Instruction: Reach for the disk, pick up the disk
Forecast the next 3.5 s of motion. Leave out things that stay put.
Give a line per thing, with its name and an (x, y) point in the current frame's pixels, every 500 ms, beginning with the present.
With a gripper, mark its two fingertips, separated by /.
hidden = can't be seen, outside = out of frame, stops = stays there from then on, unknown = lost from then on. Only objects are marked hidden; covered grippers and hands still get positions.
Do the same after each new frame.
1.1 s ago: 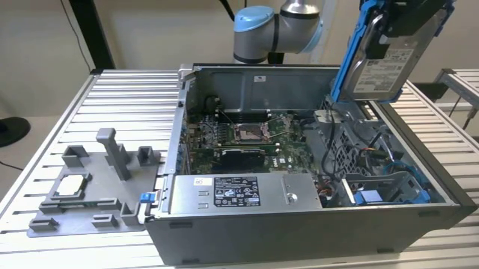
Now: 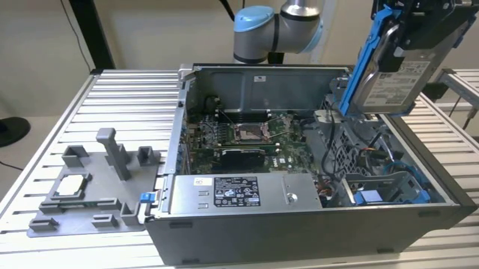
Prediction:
hard disk in blue caddy: (400, 64) (407, 70) (414, 77) (420, 83) (427, 90) (432, 93) (436, 97) (441, 101)
gripper: (384, 77)/(384, 77) (389, 83)/(389, 83) (395, 88)/(395, 88) (402, 95)/(402, 95) (408, 101)/(408, 101) (415, 108)/(415, 108) (420, 112)/(420, 112) (421, 113)/(421, 113)

